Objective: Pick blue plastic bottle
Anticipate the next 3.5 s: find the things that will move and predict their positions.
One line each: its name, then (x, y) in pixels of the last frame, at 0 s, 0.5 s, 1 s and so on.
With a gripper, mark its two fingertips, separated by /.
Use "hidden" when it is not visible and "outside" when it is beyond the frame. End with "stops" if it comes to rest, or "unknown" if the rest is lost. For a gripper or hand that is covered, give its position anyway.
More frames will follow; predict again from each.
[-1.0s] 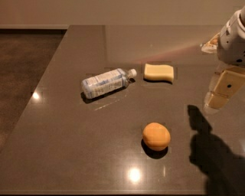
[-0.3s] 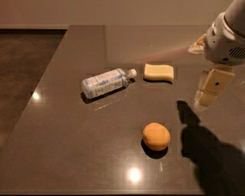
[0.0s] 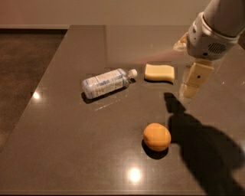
clear plastic bottle with blue label: (108, 83) (108, 83) (108, 83) (108, 83) (108, 82) (108, 81) (106, 70) (102, 60)
robot gripper: (185, 100)/(175, 47) (160, 89)/(150, 44) (139, 88)/(127, 48) (127, 93)/(113, 56) (119, 93)/(108, 64) (114, 89)/(107, 70) (109, 80)/(105, 62) (107, 71)/(101, 51)

